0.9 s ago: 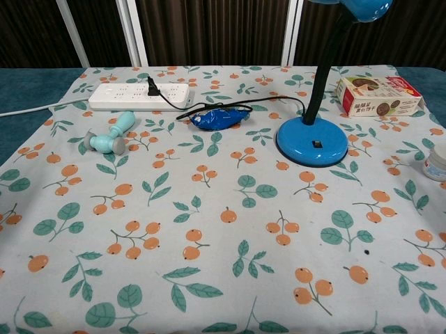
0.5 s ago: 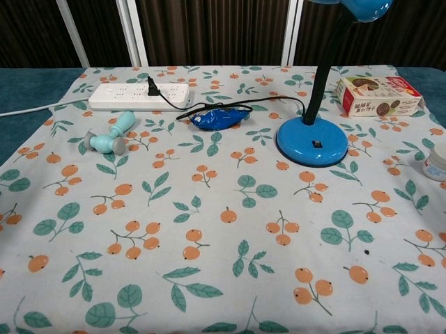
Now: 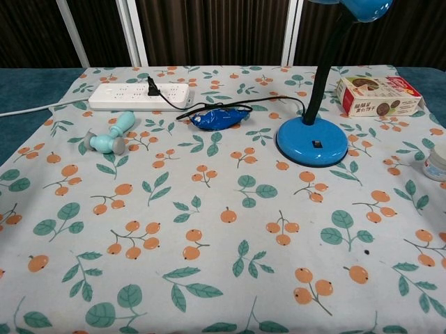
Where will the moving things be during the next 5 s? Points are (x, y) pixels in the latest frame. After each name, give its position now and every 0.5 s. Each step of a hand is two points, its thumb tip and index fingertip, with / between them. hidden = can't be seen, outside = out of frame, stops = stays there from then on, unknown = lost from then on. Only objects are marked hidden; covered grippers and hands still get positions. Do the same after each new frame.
five-fingered robot hand: outside outside (394, 165)/(353, 119) (373, 167)/(337, 127) (361, 172)/(329, 136) (354, 173)/(322, 138) (352, 173)/(320, 140) (350, 175)/(316, 142) (348, 172)/(315, 139) (360, 153)/(329, 114) (420, 133)/(386, 64)

